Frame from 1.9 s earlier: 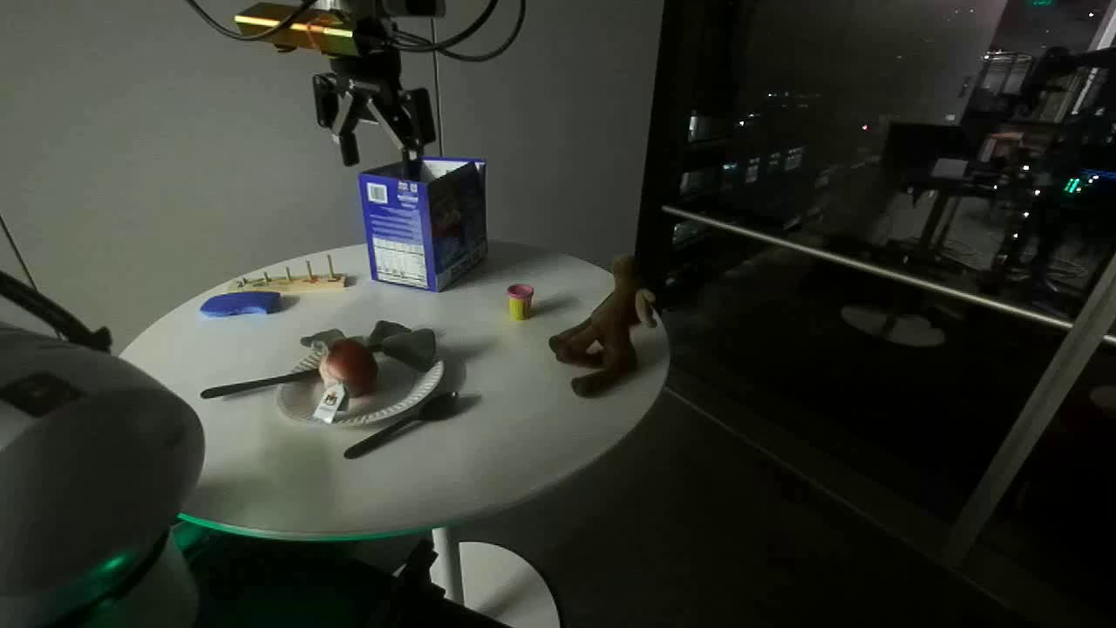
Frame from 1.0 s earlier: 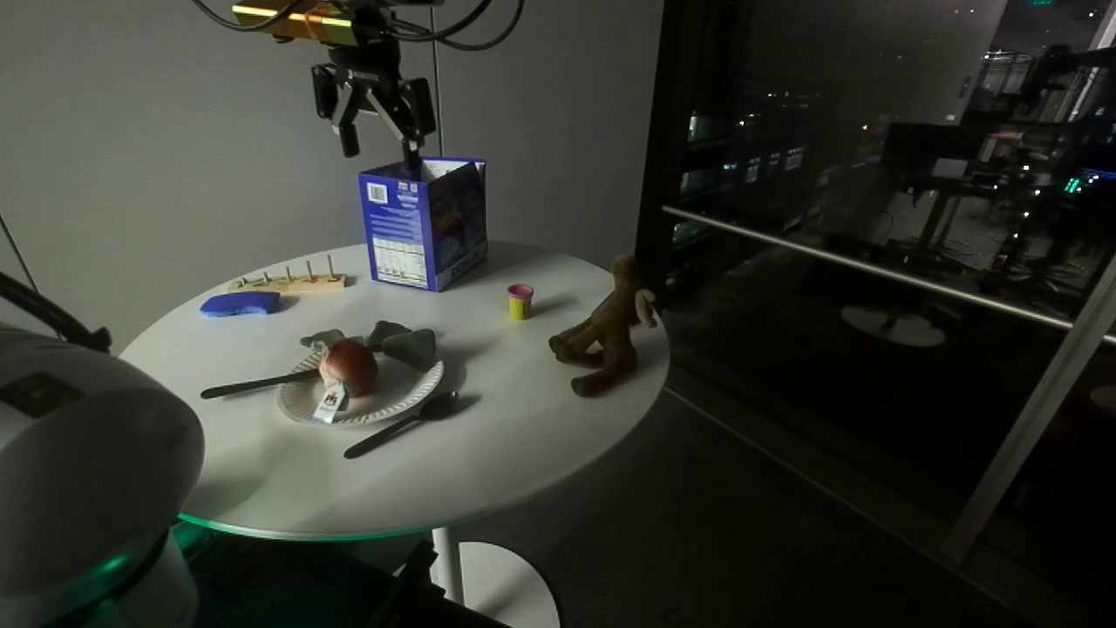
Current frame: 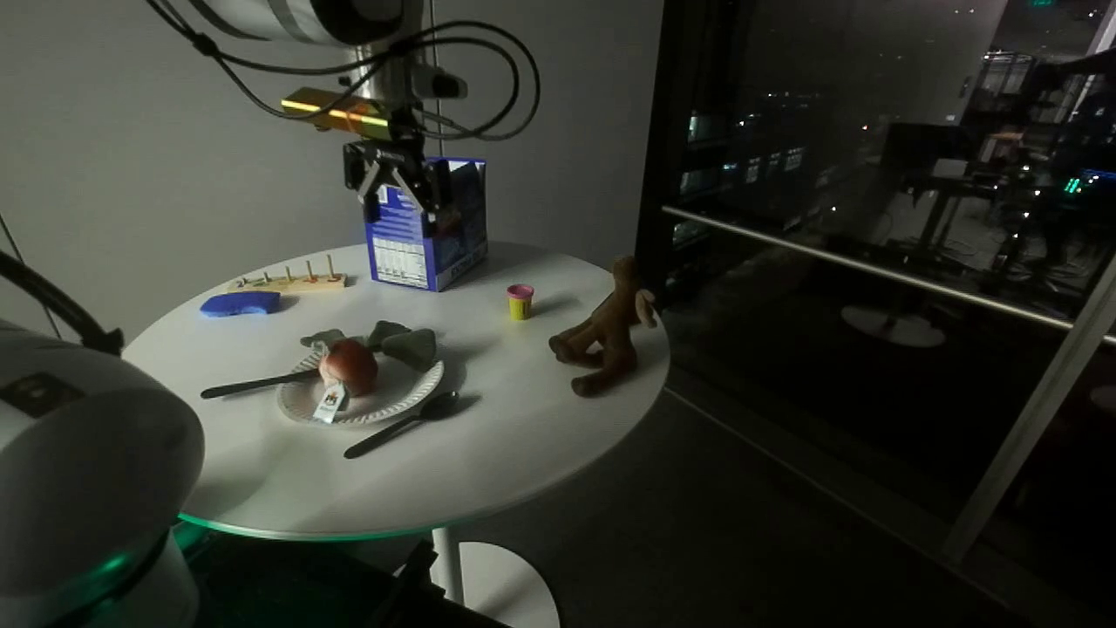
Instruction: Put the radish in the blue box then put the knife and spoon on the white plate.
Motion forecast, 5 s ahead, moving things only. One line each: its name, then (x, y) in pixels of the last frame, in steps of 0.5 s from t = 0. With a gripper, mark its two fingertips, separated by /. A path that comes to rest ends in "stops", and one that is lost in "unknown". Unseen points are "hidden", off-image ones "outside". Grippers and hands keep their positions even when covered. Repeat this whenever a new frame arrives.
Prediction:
plush radish with green leaves: (361, 361) (361, 361) (359, 365) (364, 371) (372, 361) (373, 320) (367, 237) (364, 158) (401, 121) (425, 140) hidden
black plastic knife: (267, 382) (267, 382) (265, 380) (268, 387) (282, 389) stops
gripper: (430, 236)/(378, 223) (415, 316)/(368, 295) (393, 381)/(351, 353) (383, 395)/(360, 378) (380, 375)/(372, 370) (388, 330)/(378, 329) (392, 230)/(383, 233) (372, 135)/(365, 141) (412, 79)/(407, 87) (436, 131)/(431, 136) (429, 122)/(407, 136)

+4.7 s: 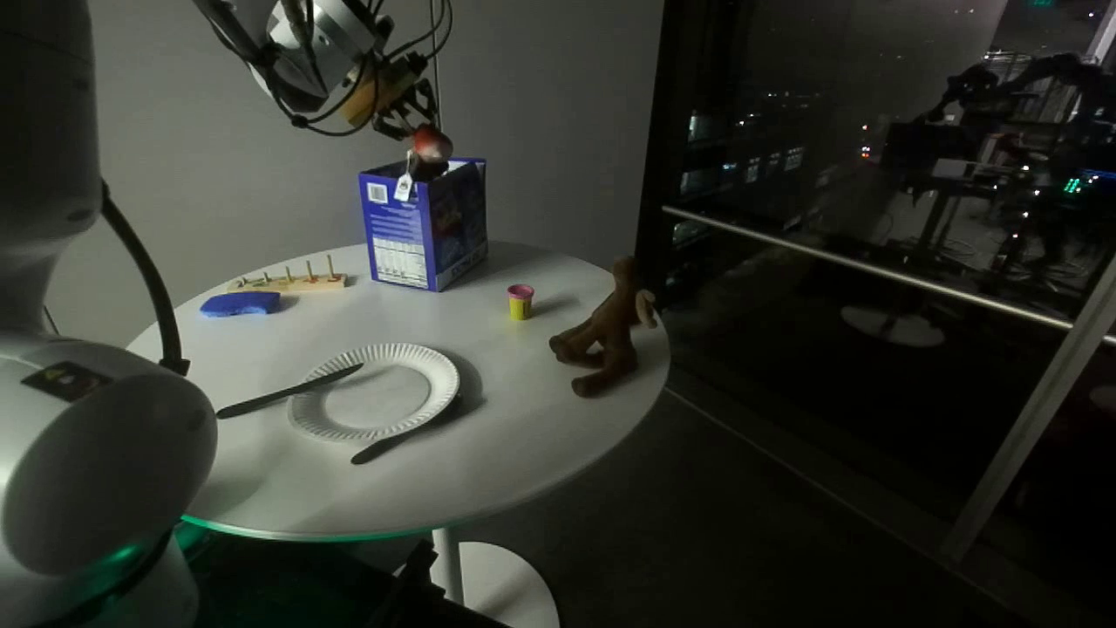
gripper: (438, 132)/(427, 141) (430, 117)/(402, 135) (421, 121)/(386, 141) (402, 203)/(365, 210) (377, 305)/(340, 294) (359, 330)/(323, 308) (371, 344)/(336, 315) (374, 352)/(338, 321) (369, 363)/(334, 331) (364, 378)/(330, 345) (353, 392)/(329, 367)

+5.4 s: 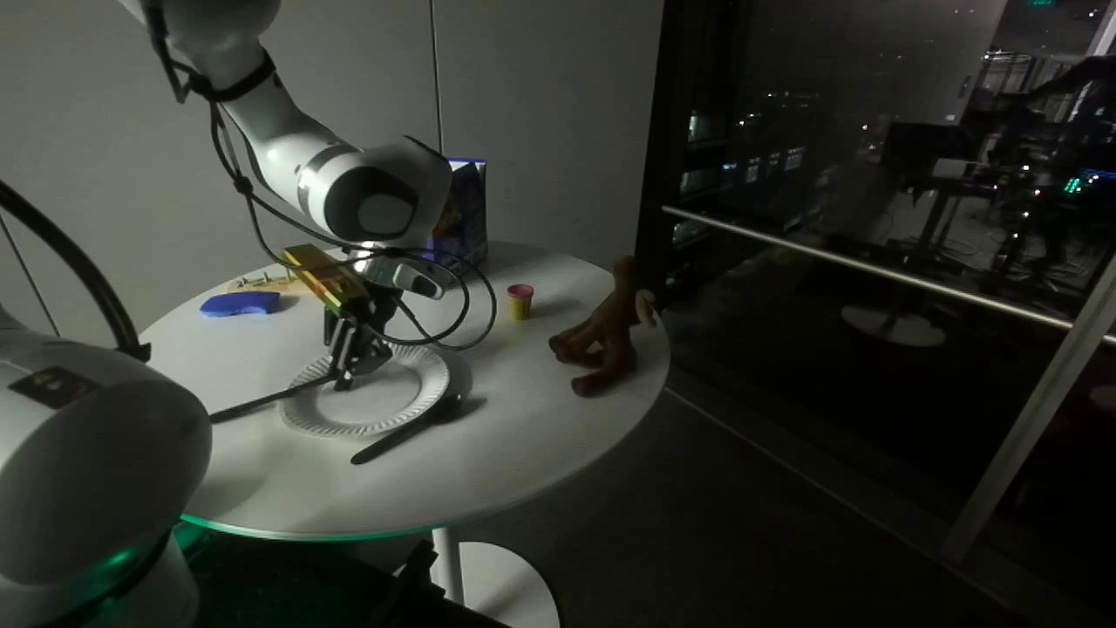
black plastic knife: (276, 398) (271, 406) (281, 405) (309, 401) (350, 395) (371, 392) stops
gripper: (343, 390)/(333, 381) (335, 391)/(332, 389) (340, 385)/(337, 383) (379, 359)/(377, 358) (423, 355)/(413, 352) (426, 360)/(410, 355) (437, 366)/(402, 352) (430, 403)/(398, 379) (452, 391)/(421, 362) (472, 404)/(439, 369) (470, 419)/(436, 384)

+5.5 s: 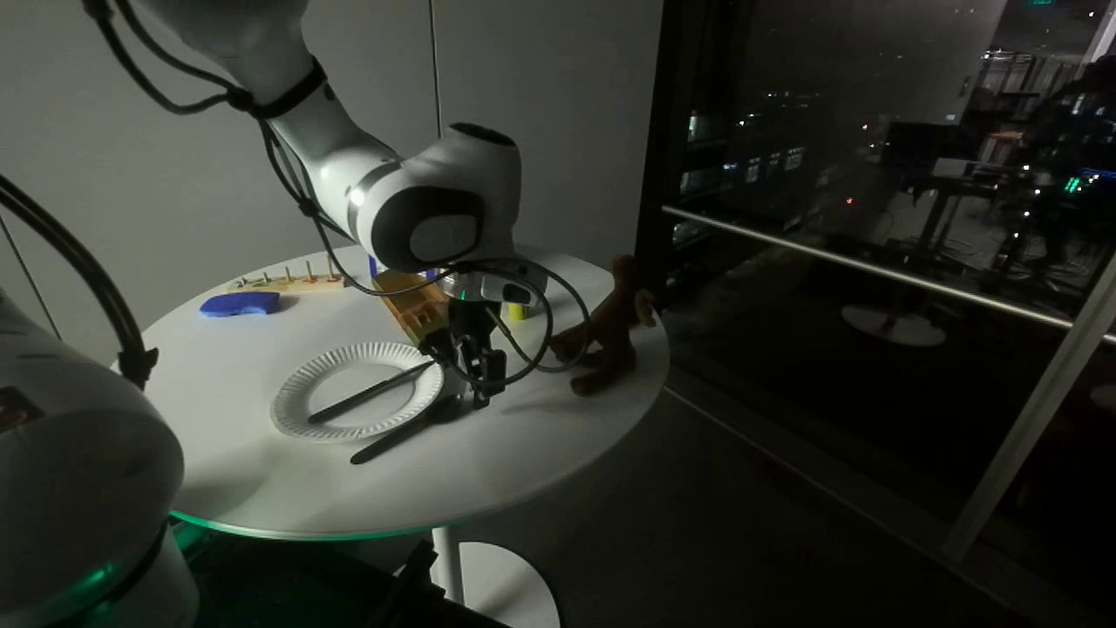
black plastic spoon: (412, 427) (412, 427) (412, 427) (408, 426) (405, 424) (402, 421) (410, 409) (406, 397) (370, 394) (355, 394) (354, 400)
gripper: (480, 405)/(450, 368) (475, 412)/(451, 374) (475, 419)/(459, 381) (458, 435)/(445, 399) (452, 418)/(446, 403) (454, 415)/(449, 405) (466, 401)/(460, 392) (456, 377)/(452, 371) (415, 370)/(409, 366) (402, 365)/(392, 360) (397, 364)/(376, 355)

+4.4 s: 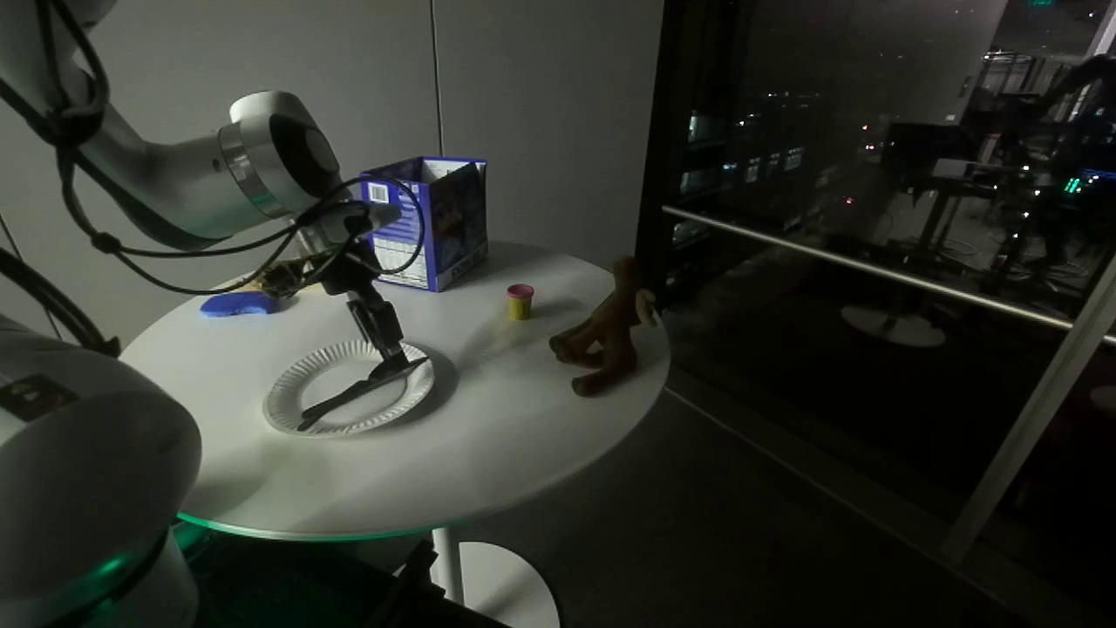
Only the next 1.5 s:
gripper: (402, 365)/(395, 361) (399, 364)/(380, 355) (381, 370)/(354, 361) (378, 362)/(350, 352)

